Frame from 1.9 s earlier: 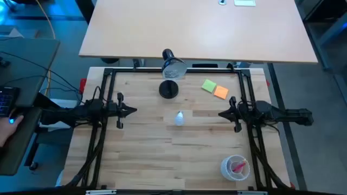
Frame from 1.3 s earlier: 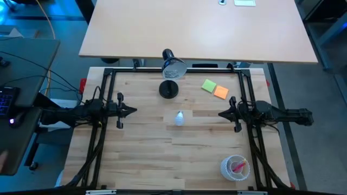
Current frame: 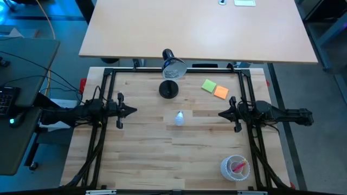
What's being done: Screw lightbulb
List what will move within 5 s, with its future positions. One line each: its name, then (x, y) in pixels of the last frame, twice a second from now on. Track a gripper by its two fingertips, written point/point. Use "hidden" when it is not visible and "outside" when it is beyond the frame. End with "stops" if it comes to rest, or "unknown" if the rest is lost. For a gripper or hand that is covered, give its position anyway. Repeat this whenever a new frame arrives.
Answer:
robot's left gripper: (137, 110)/(137, 110) (139, 113)/(139, 113) (150, 119)/(150, 119) (168, 126)/(172, 132) (173, 129)/(180, 134) (166, 132)/(173, 135) (172, 129)/(179, 133) (173, 129)/(181, 132) (176, 126)/(183, 129) (177, 124)/(185, 127) (176, 121)/(186, 125)

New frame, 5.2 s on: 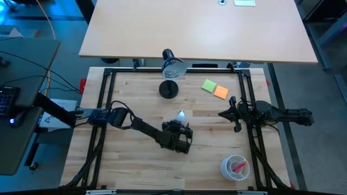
white light bulb: (181, 118) (178, 119) (176, 120) (171, 126) (165, 135) (174, 145) (180, 142) (186, 139) (207, 140) (212, 143) (212, 145)
robot's left gripper: (175, 119)/(186, 122) (174, 115)/(184, 119) (173, 118)/(180, 121) (166, 123)/(174, 126) (164, 132)/(171, 137) (179, 147)/(184, 156) (180, 139)/(183, 147) (177, 136)/(179, 144) (178, 129)/(181, 136) (182, 132)/(184, 139) (183, 131)/(185, 138)
robot's right gripper: (218, 115)/(218, 114) (218, 115)/(218, 114) (218, 115)/(218, 114) (218, 115)/(218, 114) (218, 115)/(218, 114) (218, 115)/(218, 114) (218, 114)/(218, 114) (221, 107)/(221, 106) (216, 125)/(215, 123) (220, 142)/(216, 133) (219, 147)/(214, 137)

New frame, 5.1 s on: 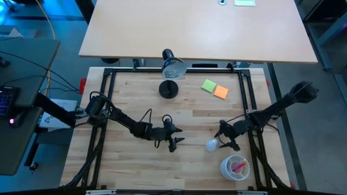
white light bulb: (212, 145) (207, 143) (194, 136) (181, 130) (180, 134) (178, 138) (176, 138) (175, 138) stops
robot's left gripper: (183, 131)/(185, 138) (180, 134)/(182, 141) (172, 129)/(173, 136) (172, 131)/(175, 139) (173, 128)/(177, 139) (180, 131)/(183, 143) (180, 133)/(182, 143) (172, 130)/(176, 140) (167, 127)/(172, 135) (173, 131)/(177, 140) (174, 132)/(178, 142)
robot's right gripper: (219, 148)/(214, 138) (213, 144)/(211, 137) (194, 139)/(193, 136) (183, 134)/(183, 131) (184, 136)/(184, 133) (181, 140)/(181, 136) (181, 141)/(180, 136) (185, 135)/(184, 126) (187, 140)/(186, 131) (179, 142)/(179, 133) (178, 144)/(177, 136)

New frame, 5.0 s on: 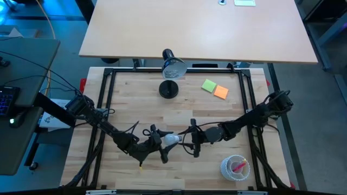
white light bulb: (172, 140) (173, 140) (184, 135) (192, 138) (193, 139) (192, 139) (192, 140) (192, 141) (193, 139) (192, 138) (190, 140)
robot's left gripper: (174, 132)/(178, 142) (175, 132)/(179, 143) (156, 127)/(163, 139) (176, 140)/(176, 154) (187, 132)/(189, 148) (195, 131)/(196, 147) (198, 135)/(198, 151) (199, 139)/(199, 147) (198, 139)/(199, 146) (195, 133)/(197, 139) (187, 132)/(189, 137)
robot's right gripper: (178, 144)/(177, 136) (179, 142)/(178, 138) (190, 137)/(189, 133) (195, 143)/(193, 139) (194, 143)/(192, 139) (193, 144)/(191, 140) (193, 144)/(191, 140) (193, 145)/(191, 141) (191, 148)/(189, 141) (188, 140)/(187, 133) (199, 135)/(199, 129)

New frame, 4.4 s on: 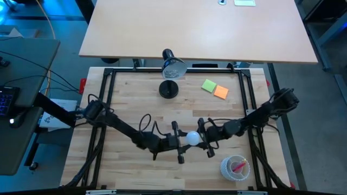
white light bulb: (193, 138) (190, 139) (188, 141) (185, 144) (185, 144) (184, 144) (185, 145) (185, 148) stops
robot's left gripper: (197, 134)/(198, 141) (189, 131)/(191, 137) (186, 136)/(188, 142) (184, 142)/(184, 147) (184, 142)/(184, 148) (183, 142)/(185, 148) (184, 146)/(185, 151) (184, 147)/(184, 153) stops
robot's right gripper: (188, 143)/(186, 137) (198, 134)/(198, 128) (198, 143)/(195, 136) (191, 152)/(187, 142) (188, 145)/(185, 133) (212, 154)/(209, 143) (198, 157)/(193, 148) (190, 151)/(184, 145) (187, 152)/(181, 146) (187, 153)/(180, 145) (188, 155)/(181, 148)

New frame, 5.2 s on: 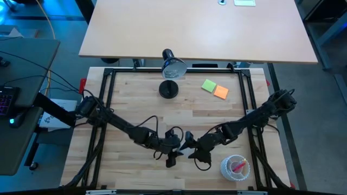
white light bulb: (185, 148) (185, 147) (184, 148) (184, 148) (184, 148) (185, 148) (189, 150) (188, 145) (191, 134) (194, 124) (196, 115)
robot's left gripper: (183, 148)/(184, 153) (184, 147)/(184, 153) (184, 148)/(184, 153) (183, 148)/(184, 154) (183, 149)/(184, 154) (183, 146)/(184, 153) (179, 143)/(180, 152) (167, 126)/(170, 135) (158, 124)/(162, 132) (170, 108)/(173, 116) (168, 108)/(172, 116)
robot's right gripper: (188, 157)/(181, 150) (187, 151)/(179, 145) (185, 149)/(178, 145) (186, 154)/(179, 150) (185, 152)/(179, 147) (186, 151)/(181, 146) (192, 154)/(187, 146) (188, 149)/(187, 139) (188, 138)/(190, 128) (197, 126)/(199, 117) (194, 119)/(196, 110)

